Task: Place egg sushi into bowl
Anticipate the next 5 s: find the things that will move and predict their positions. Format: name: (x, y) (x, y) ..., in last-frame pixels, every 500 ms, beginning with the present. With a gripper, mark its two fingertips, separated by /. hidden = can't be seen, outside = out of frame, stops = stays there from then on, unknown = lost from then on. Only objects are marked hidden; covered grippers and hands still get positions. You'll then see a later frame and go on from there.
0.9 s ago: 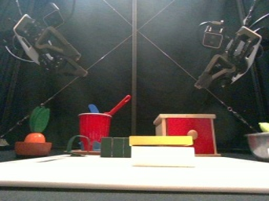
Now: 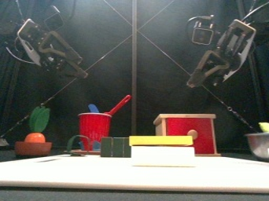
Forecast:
egg sushi: (162, 151) (162, 151) (162, 151) (162, 151) (187, 131) (211, 111) (235, 90) (253, 110) (267, 125) hidden hidden
left gripper: (81, 61)/(87, 76) (79, 65)/(86, 78) (78, 68)/(84, 81) (77, 70)/(83, 83) (77, 72)/(83, 84) (77, 73)/(83, 85) (77, 74)/(82, 86) (79, 71)/(84, 83) (81, 69)/(86, 81) stops
right gripper: (189, 85)/(191, 87) (167, 86)/(162, 107) (174, 124)/(165, 136) (182, 159)/(169, 154) (207, 136)/(190, 134) (233, 114)/(212, 114) (258, 91)/(233, 93) outside outside outside outside

